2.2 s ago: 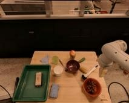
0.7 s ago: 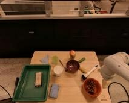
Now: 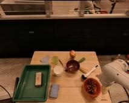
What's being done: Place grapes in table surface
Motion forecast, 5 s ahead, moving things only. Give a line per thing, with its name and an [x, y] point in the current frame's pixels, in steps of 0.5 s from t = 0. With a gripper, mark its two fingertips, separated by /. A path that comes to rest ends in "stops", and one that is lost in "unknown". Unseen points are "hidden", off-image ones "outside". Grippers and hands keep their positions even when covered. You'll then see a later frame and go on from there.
robot's right gripper: [104, 92]/[97, 75] [103, 95]/[96, 78] [103, 96]/[95, 79] [102, 97]/[94, 80] [100, 96]/[93, 79] [99, 94]/[91, 78] [97, 92]/[89, 78] [96, 91]/[89, 78] stops

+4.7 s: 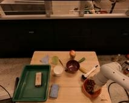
red bowl: [92, 88] [92, 88] [92, 88] [92, 88] [93, 87] [94, 86] stops
robot's right gripper: [96, 91]/[89, 78] [96, 91]/[90, 78] [97, 92]/[91, 78] [95, 91]/[89, 79] [91, 87]/[89, 82] [91, 85]/[91, 84] [92, 84]/[91, 83] [92, 83]/[92, 82] [93, 82]/[92, 82] [92, 83]/[91, 82] [91, 84]/[90, 83]

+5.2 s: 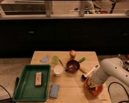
bunch of dark grapes: [91, 86] [90, 87] [87, 88] [86, 89] [85, 90] [84, 90] [83, 90] [82, 90] [81, 90] [80, 90] [79, 91]
robot's right gripper: [90, 84]/[90, 83] [89, 85]/[88, 84] [87, 86]/[86, 85] [85, 87]/[84, 86] [84, 88]/[83, 87] [82, 88]/[81, 87] [80, 88]/[80, 87] [80, 88]/[79, 87] [79, 88]/[77, 86] [79, 90]/[75, 84] [79, 91]/[74, 82]

